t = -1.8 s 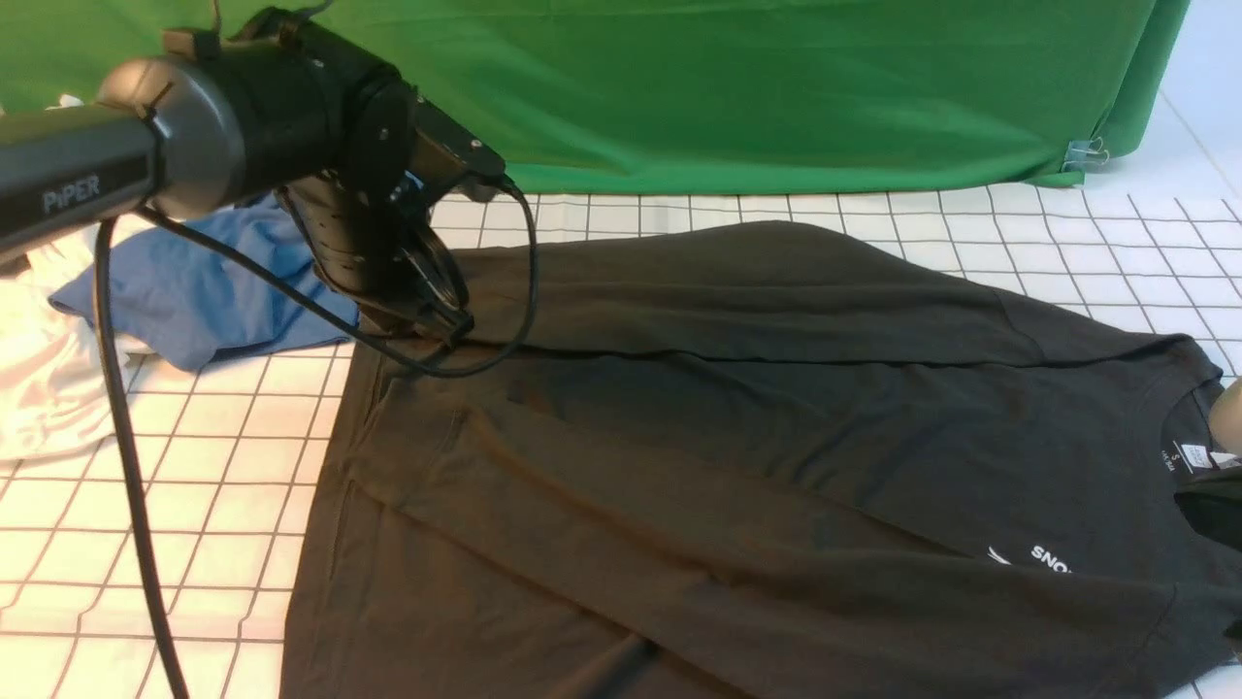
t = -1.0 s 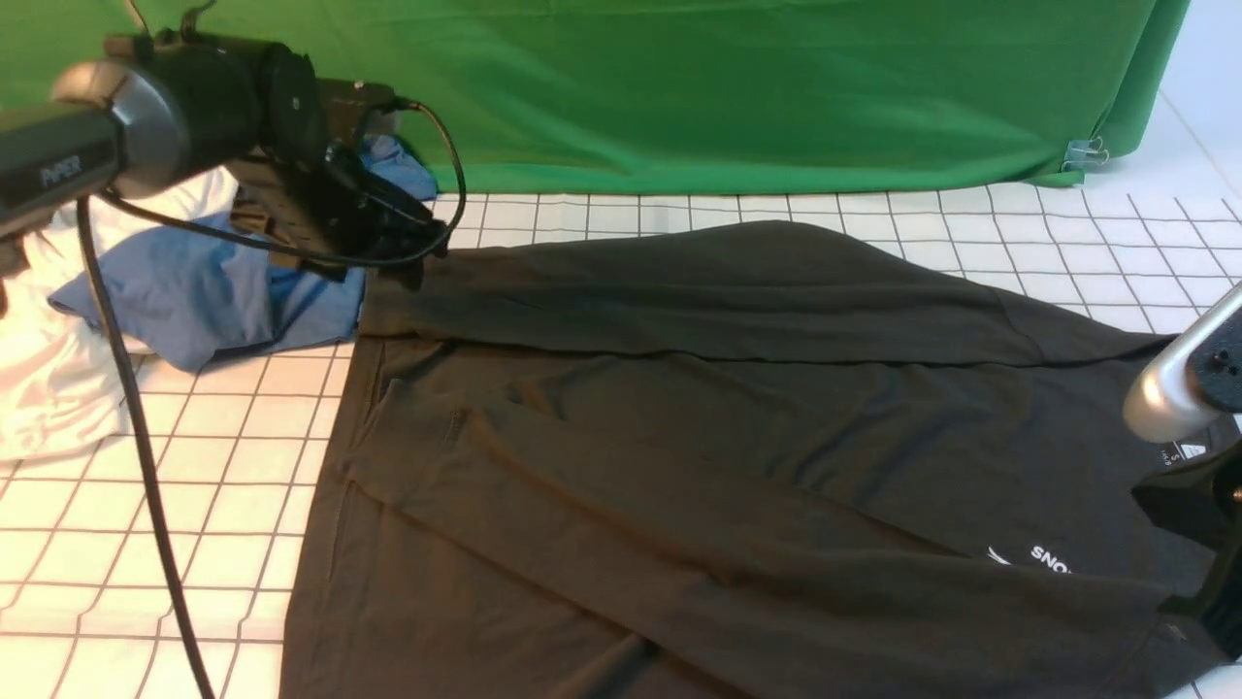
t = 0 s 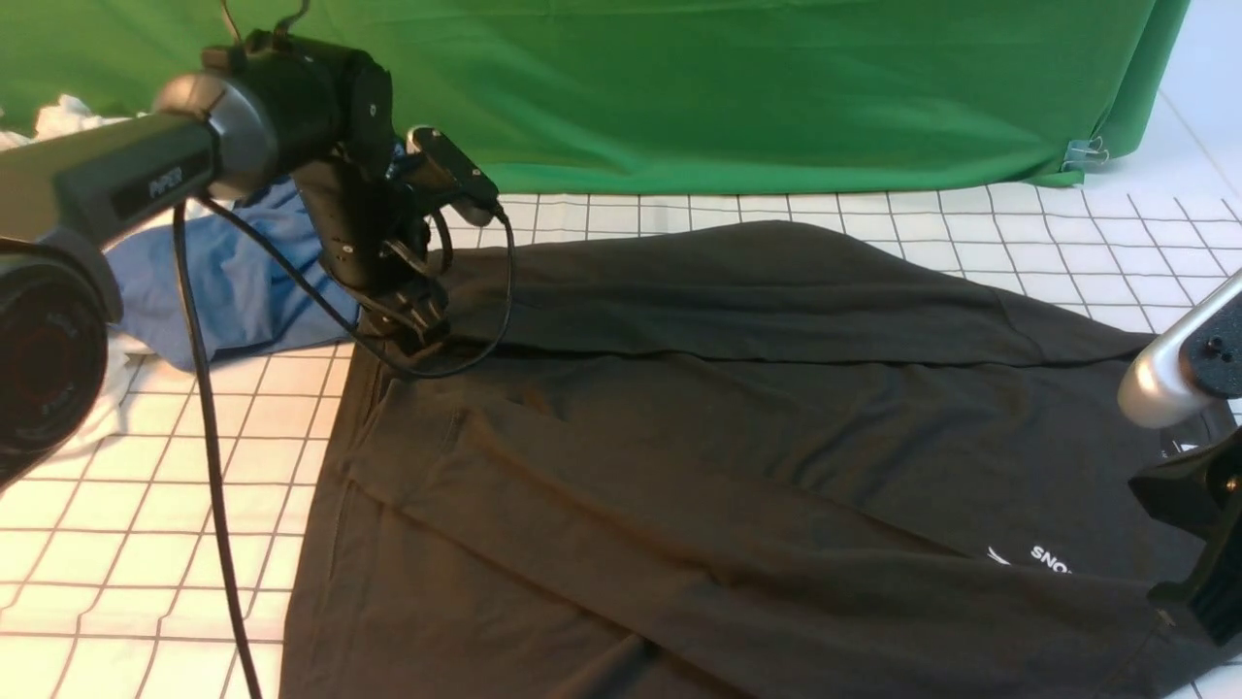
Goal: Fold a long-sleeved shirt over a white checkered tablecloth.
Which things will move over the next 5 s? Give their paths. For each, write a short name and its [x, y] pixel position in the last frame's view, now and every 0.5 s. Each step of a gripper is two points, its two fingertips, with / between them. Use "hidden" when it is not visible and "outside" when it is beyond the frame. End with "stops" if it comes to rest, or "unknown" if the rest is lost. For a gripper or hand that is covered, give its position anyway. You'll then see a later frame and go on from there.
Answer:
robot's left gripper: [399, 316]/[425, 348] [409, 311]/[431, 336] [420, 308]/[425, 315] [409, 285]/[410, 286] [455, 249]/[456, 250] [414, 364]/[415, 366] [372, 491]/[373, 493] [349, 492]/[398, 554] outside outside outside
robot's right gripper: [1115, 474]/[1117, 472] [1117, 473]/[1120, 471] [1117, 473]/[1120, 471] [1117, 473]/[1120, 471] [1119, 469]/[1122, 466] [1124, 465]/[1131, 459] [1124, 465]/[1131, 459] [1154, 455]/[1161, 449] [1187, 565]/[1195, 556] [1190, 636]/[1236, 582] [1188, 643]/[1237, 581]

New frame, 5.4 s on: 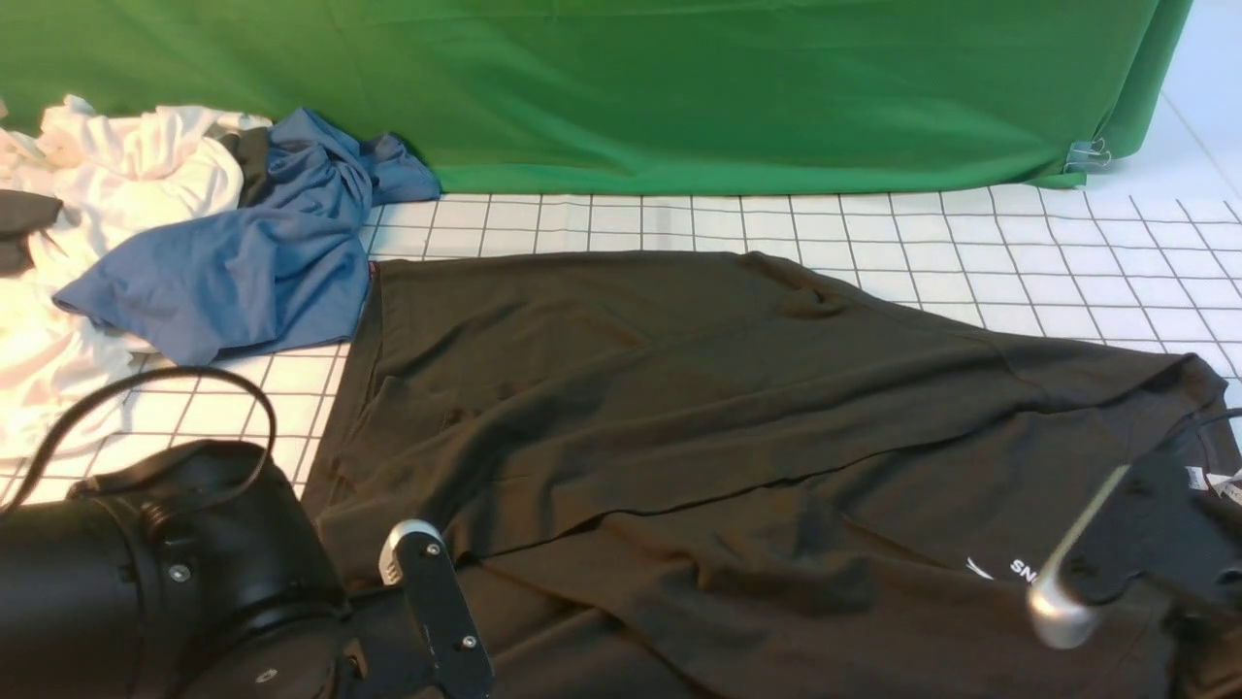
dark long-sleeved shirt: [732, 501] [732, 501] [732, 501] [744, 436] [747, 382] [745, 350] stops
robot's left gripper: outside outside outside [314, 605]/[314, 606] [347, 272]/[348, 273] [389, 205]/[390, 206] [396, 215]/[397, 216] [373, 196]/[406, 226] [383, 203]/[441, 224] [404, 220]/[445, 235] [411, 224]/[435, 234]
robot's right gripper: outside/[1140, 680] outside/[1041, 680] outside [1024, 532]/[1029, 526] [1024, 332]/[1029, 327] [956, 264]/[961, 260] [932, 244]/[936, 240] [975, 244]/[1028, 207] [1183, 306]/outside [1136, 367]/[1214, 364] [1171, 339]/[1180, 338]

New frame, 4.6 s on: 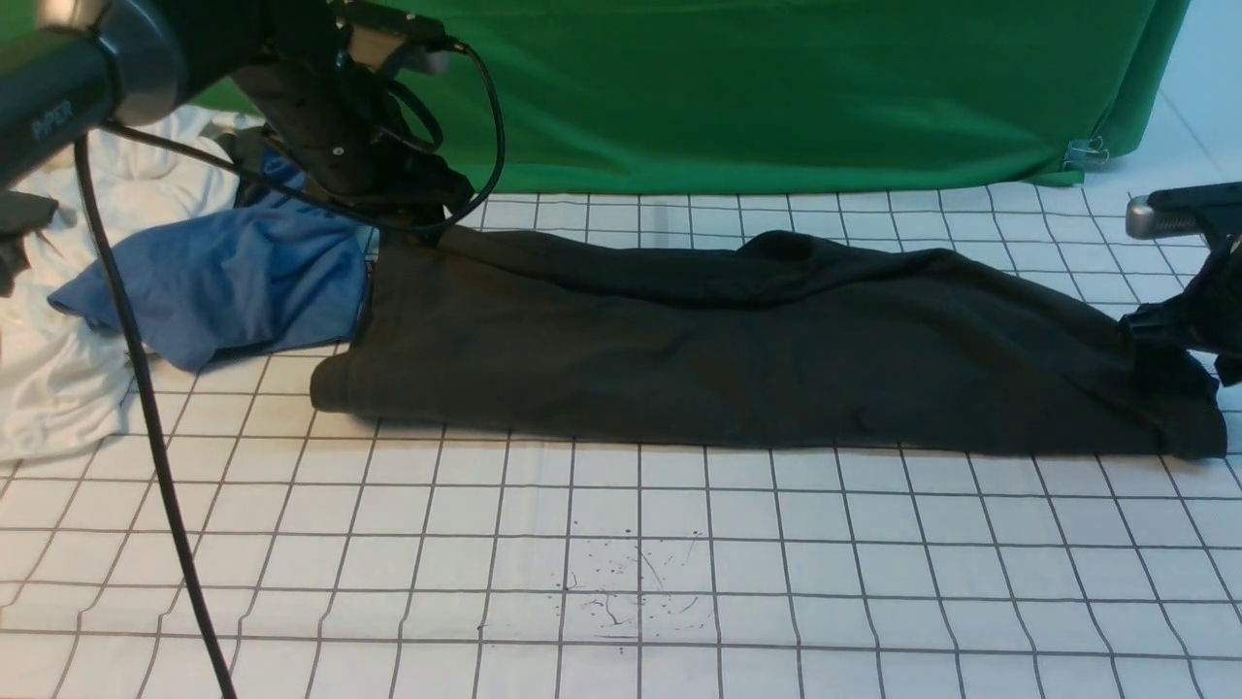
dark long-sleeved shirt: [741, 346] [749, 345] [757, 344] [757, 344] [772, 343] [847, 340] [853, 339] [753, 341] [731, 344] stops
robot's left gripper: [406, 221]/[443, 235] [410, 228]/[434, 238] [408, 237]/[432, 247] [409, 236]/[432, 246] [409, 236]/[432, 246] [393, 228]/[416, 240] [343, 97]/[370, 112] [322, 88]/[350, 104] [328, 84]/[356, 99] [450, 128]/[475, 138] [557, 347]/[577, 359]
robot's right gripper: [1128, 378]/[1205, 376] [1185, 315]/[1195, 314] [1177, 288]/outside [1161, 369]/outside [1153, 368]/[1185, 373] outside [1175, 98]/[1189, 93] [621, 192]/[631, 189] [516, 218]/[543, 212] [691, 116]/[712, 109] [879, 127]/[881, 126]

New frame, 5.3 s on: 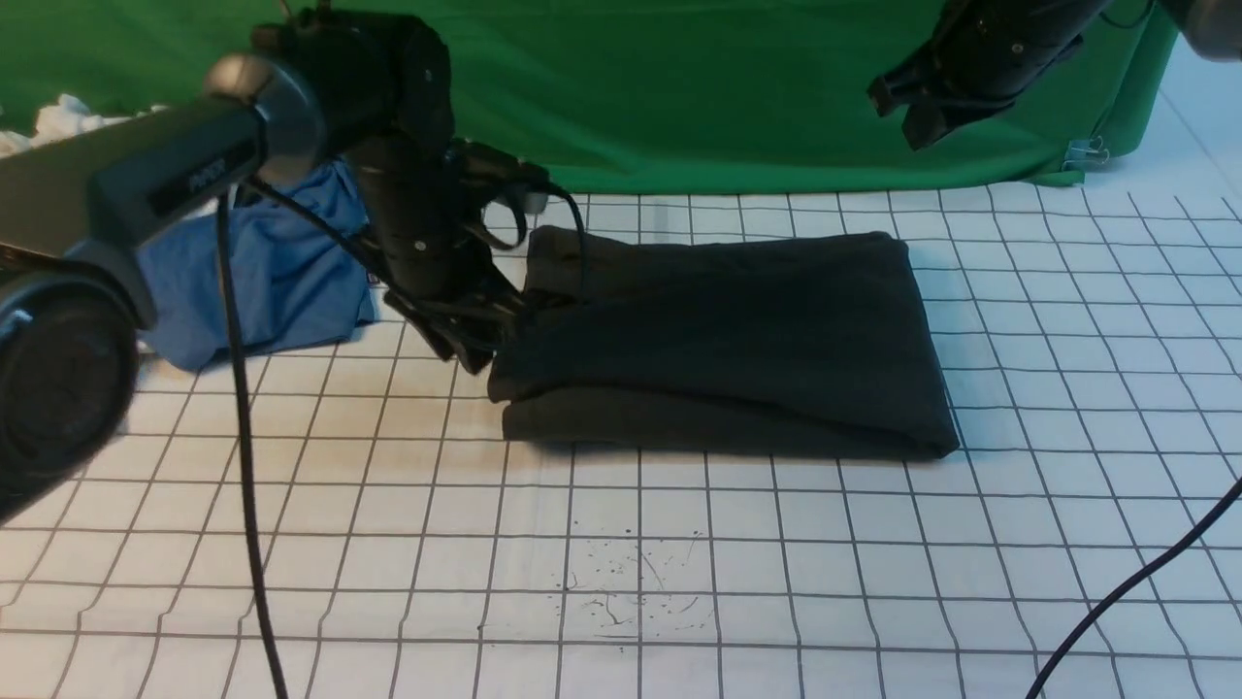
robot's left gripper: [476, 361]/[496, 373] [323, 88]/[354, 105] [76, 263]/[120, 280] [10, 602]/[11, 602] outside stops
robot's right gripper: [885, 127]/[886, 126] outside outside outside outside outside outside outside outside outside outside

